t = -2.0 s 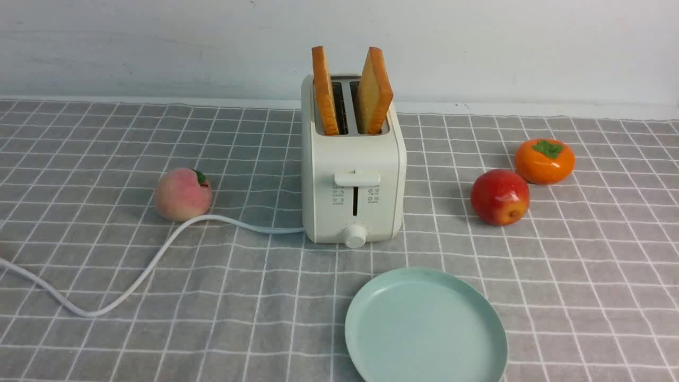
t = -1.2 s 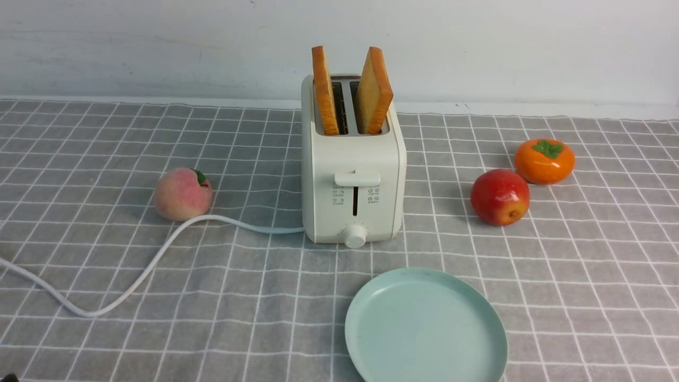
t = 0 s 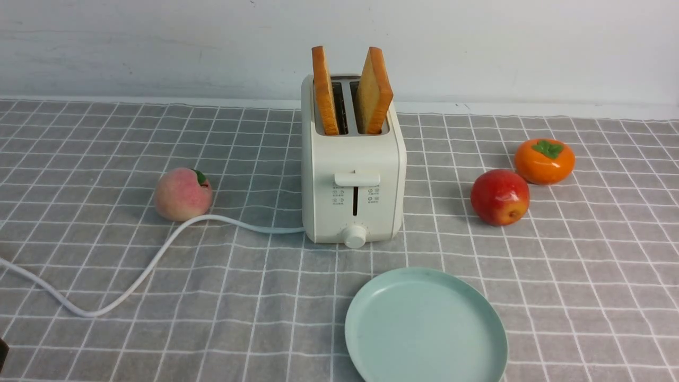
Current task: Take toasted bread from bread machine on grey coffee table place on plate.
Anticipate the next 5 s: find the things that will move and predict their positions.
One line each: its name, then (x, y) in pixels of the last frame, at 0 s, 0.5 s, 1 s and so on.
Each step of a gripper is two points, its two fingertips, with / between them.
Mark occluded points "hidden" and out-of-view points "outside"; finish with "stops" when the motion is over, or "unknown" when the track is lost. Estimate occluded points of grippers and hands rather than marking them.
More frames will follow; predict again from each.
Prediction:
toasted bread slice: (373, 97) (373, 97) (373, 97) (373, 97) (373, 97) (378, 73) (385, 34) (441, 49) (482, 157) (446, 255) (418, 333)
robot's left gripper: outside outside outside outside (45, 218)/(73, 208) (55, 243)/(83, 231) (55, 248)/(83, 237) (54, 258)/(82, 246) (54, 257)/(82, 245) (57, 252)/(85, 240) (130, 189)/(168, 175)
robot's right gripper: outside outside outside (638, 170)/(660, 178) (458, 126)/(473, 129) (372, 80)/(398, 86) (376, 81)/(384, 83) outside (459, 251)/(467, 252) (430, 300)/(452, 300) (464, 217)/(503, 207)

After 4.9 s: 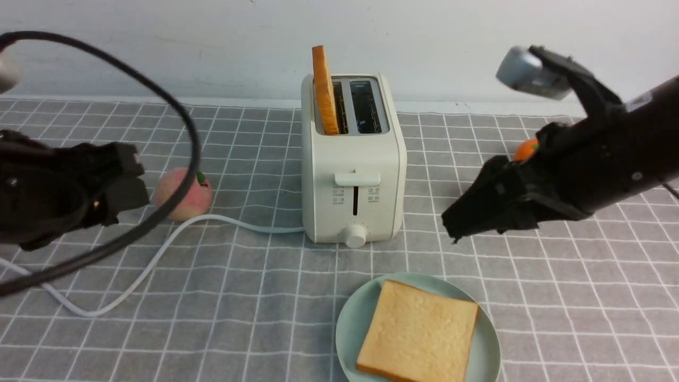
toasted bread slice: (325, 95) (323, 93) (321, 91) (280, 56) (301, 108) (425, 282) (425, 314) (416, 320) (411, 324) stops
robot's left gripper: (111, 206)/(144, 193) (255, 98)/(302, 88) (309, 102)/(345, 94) (298, 50)/(306, 49) (237, 62)/(247, 62) (418, 275)/(425, 273) (379, 295)/(413, 288) (256, 227)/(298, 214) (268, 320)/(273, 322) outside outside
robot's right gripper: (447, 226)/(487, 219) (547, 230)/(591, 215) (566, 256)/(610, 239) (586, 262)/(633, 240) (595, 262)/(642, 238) (588, 259)/(634, 237) (586, 259)/(632, 237) (594, 199)/(599, 198) (641, 270)/(641, 270) outside outside

